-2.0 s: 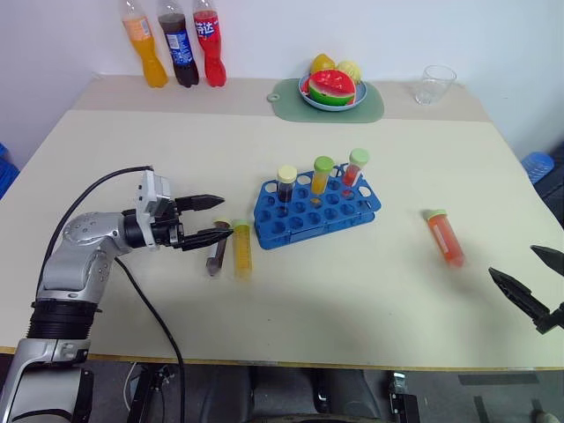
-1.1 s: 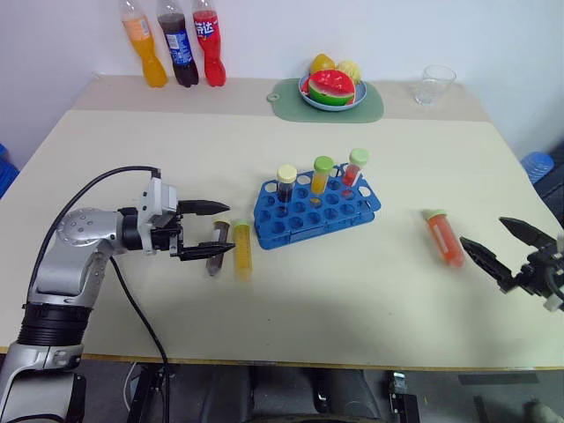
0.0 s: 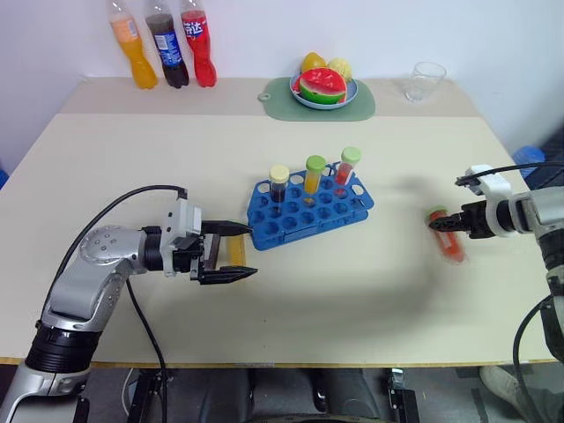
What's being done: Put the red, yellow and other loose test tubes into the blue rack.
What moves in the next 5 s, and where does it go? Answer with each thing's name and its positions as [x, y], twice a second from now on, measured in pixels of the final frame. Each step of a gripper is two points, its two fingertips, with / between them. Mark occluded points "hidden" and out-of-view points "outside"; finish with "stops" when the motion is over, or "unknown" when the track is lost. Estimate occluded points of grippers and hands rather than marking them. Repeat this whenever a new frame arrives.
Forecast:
red test tube with green cap: [445, 234] [443, 210] [397, 178] [380, 172] [367, 168] [355, 172] [356, 176] [360, 189] stops
left gripper: [253, 230]/[258, 271] [251, 228]/[258, 266] [253, 211]/[262, 248] [250, 211]/[260, 247] [248, 210]/[259, 245] [248, 209]/[257, 245] [246, 206]/[257, 240] [239, 197]/[252, 223] [235, 210]/[241, 217] [235, 223]/[248, 226] [231, 237]/[256, 236]
right gripper: [428, 226]/[449, 219] [426, 204]/[444, 193] [383, 167]/[407, 162] [366, 161]/[390, 156] [355, 157]/[378, 152] [344, 160]/[366, 156] [345, 165]/[369, 159] [349, 193]/[380, 171] [351, 247]/[369, 214] [341, 272]/[353, 234] [330, 279]/[339, 240]

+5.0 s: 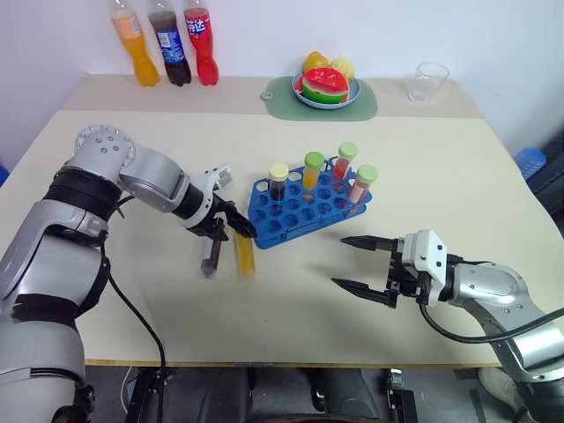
red test tube with green cap: [360, 189] [362, 189] [366, 189] [368, 190] [371, 190] stops
yellow test tube with green cap: [244, 251] [239, 252] [232, 253] [243, 242] [276, 215] [310, 188] [330, 192] [339, 188] [342, 186] [340, 193] [339, 200]
dark test tube with cream cap: [212, 249] [196, 247] [192, 246] [191, 245] [193, 245] [196, 245] hidden hidden hidden hidden hidden
left gripper: [231, 237]/[256, 236] [218, 242]/[244, 242] [222, 242]/[242, 244] [239, 230]/[254, 235] [277, 201]/[288, 211] [316, 171]/[323, 187] [336, 178]/[342, 191] [345, 174]/[351, 187] [347, 173]/[354, 185] [346, 181]/[353, 193] [345, 144]/[367, 176]
right gripper: [330, 279]/[339, 240] [332, 277]/[341, 239] [333, 277]/[342, 238] [340, 271]/[353, 235] [353, 263]/[373, 232] [366, 256]/[393, 229] [377, 272]/[409, 249] [378, 271]/[411, 248] [379, 268]/[412, 246] [378, 266]/[411, 243] [376, 262]/[409, 239]

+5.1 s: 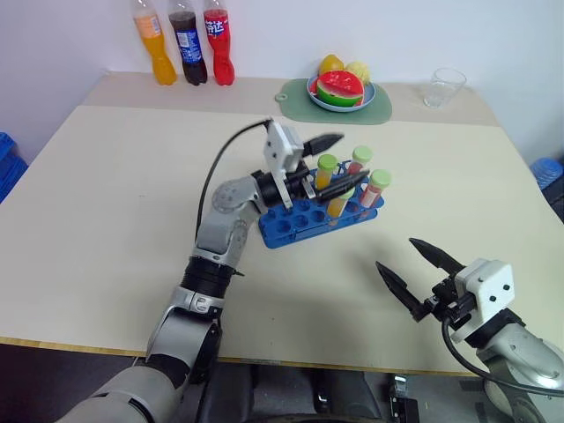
red test tube with green cap: [373, 191] [367, 192] [363, 190] [361, 189] [361, 189] [361, 189] [364, 191] stops
dark test tube with cream cap: hidden [240, 248] [236, 248] [235, 249] [222, 251] [210, 253] [248, 208] [288, 194] [297, 203] [298, 207] [297, 211]
left gripper: [345, 135]/[370, 171] [279, 145]/[284, 150] [242, 201]/[259, 207] [214, 237]/[242, 241] [211, 240]/[232, 244] [207, 243]/[221, 247] [249, 192]/[257, 203] [288, 178]/[295, 193] [298, 191]/[304, 206] [300, 194]/[307, 210] [292, 180]/[304, 206]
right gripper: [375, 261]/[409, 238] [368, 256]/[395, 230] [351, 265]/[373, 236] [340, 290]/[355, 253] [339, 288]/[352, 250] [339, 287]/[349, 247] [337, 281]/[349, 243] [341, 276]/[357, 242] [343, 274]/[361, 240] [343, 272]/[362, 238] [352, 261]/[374, 231]

